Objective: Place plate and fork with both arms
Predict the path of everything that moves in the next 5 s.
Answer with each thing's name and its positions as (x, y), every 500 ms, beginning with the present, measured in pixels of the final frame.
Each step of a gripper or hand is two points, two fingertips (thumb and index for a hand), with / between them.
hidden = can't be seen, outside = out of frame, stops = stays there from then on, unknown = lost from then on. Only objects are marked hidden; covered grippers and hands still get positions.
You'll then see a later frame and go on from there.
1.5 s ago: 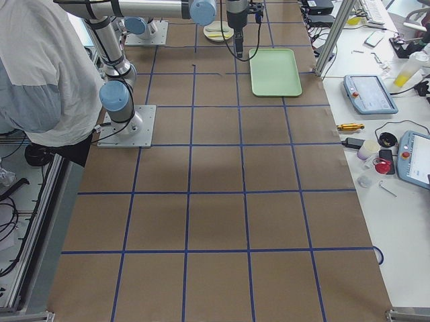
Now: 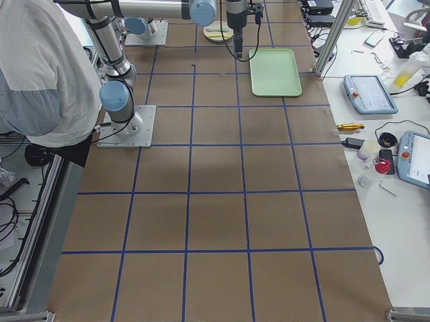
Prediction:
white round plate: (218, 31) (218, 31) (218, 31) (218, 31) (218, 31) (218, 31) (219, 31) (223, 30) (230, 29) (238, 26) (250, 31)
yellow plastic fork: (218, 35) (218, 35) (218, 35) (218, 35) (218, 35) (218, 35) (219, 35) (224, 34) (231, 33) (239, 30) (251, 36)
pale green spoon: (216, 30) (216, 30) (216, 30) (216, 30) (216, 30) (216, 30) (217, 29) (221, 29) (228, 27) (236, 25) (248, 30)
robot's left gripper: outside outside outside/(228, 4) (220, 10)/(220, 16) (218, 17)/(218, 22) (218, 21)/(218, 23) (218, 21)/(218, 21) (222, 20)/(222, 21) (228, 16)/(228, 16) (234, 16)/(234, 16) (247, 22)/(247, 22)

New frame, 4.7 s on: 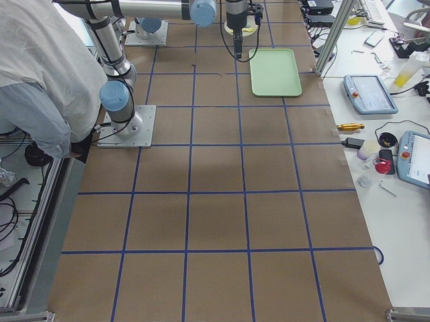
white round plate: (241, 25) (255, 34) (266, 43) (270, 53) (274, 64) (276, 68) stops
yellow plastic fork: (242, 30) (256, 39) (266, 48) (270, 59) (275, 69) (276, 73) stops
pale green spoon: (239, 24) (253, 33) (263, 42) (267, 52) (271, 62) (273, 67) stops
robot's left gripper: (238, 17)/(238, 17) (252, 25)/(252, 25) (264, 37)/(264, 37) (268, 49)/(268, 49) (270, 56)/(270, 57) (271, 58)/(271, 58) (271, 54)/(273, 56) (265, 33)/(269, 38) (242, 9)/(244, 17) outside outside

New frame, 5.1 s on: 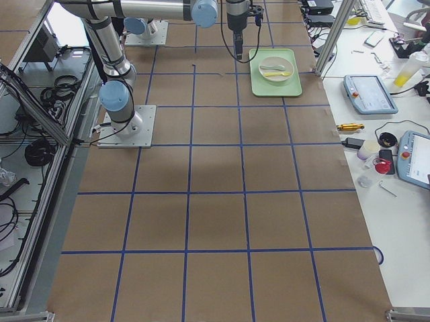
robot's right gripper: (239, 46)/(239, 59) (250, 53)/(250, 66) (254, 66)/(256, 77) (255, 68)/(258, 80) (262, 66)/(266, 77) (265, 64)/(269, 74) (266, 67)/(270, 75) (266, 70)/(269, 77) (267, 71)/(269, 77) (267, 73)/(268, 76) (268, 70)/(270, 73)

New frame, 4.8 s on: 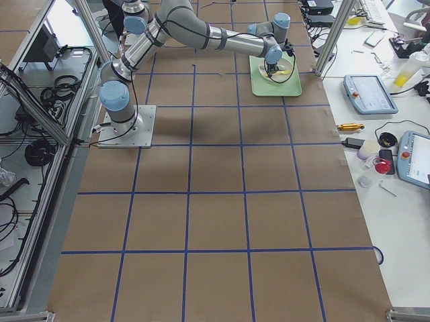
yellow plastic fork: (276, 74) (277, 72) (277, 72) (277, 79) (277, 86) (277, 91) stops
human hand: outside outside outside outside outside (89, 42)/(86, 46) (91, 50)/(86, 54) (96, 65)/(90, 69) (99, 72)/(93, 77) (101, 79)/(96, 84) (88, 96)/(81, 101)
robot's left gripper: outside/(233, 1) outside/(234, 1) outside/(234, 1) outside/(233, 1) outside/(233, 1) outside/(233, 1) outside/(234, 1) outside/(233, 1) outside outside outside
robot's right gripper: (267, 73)/(268, 76) (268, 64)/(269, 67) (268, 76)/(269, 79) (269, 86)/(270, 89) (269, 86)/(269, 90) (268, 71)/(270, 82) (249, 45)/(250, 58) (237, 40)/(237, 53) (234, 40)/(232, 53) (234, 38)/(233, 51) (233, 37)/(231, 50)

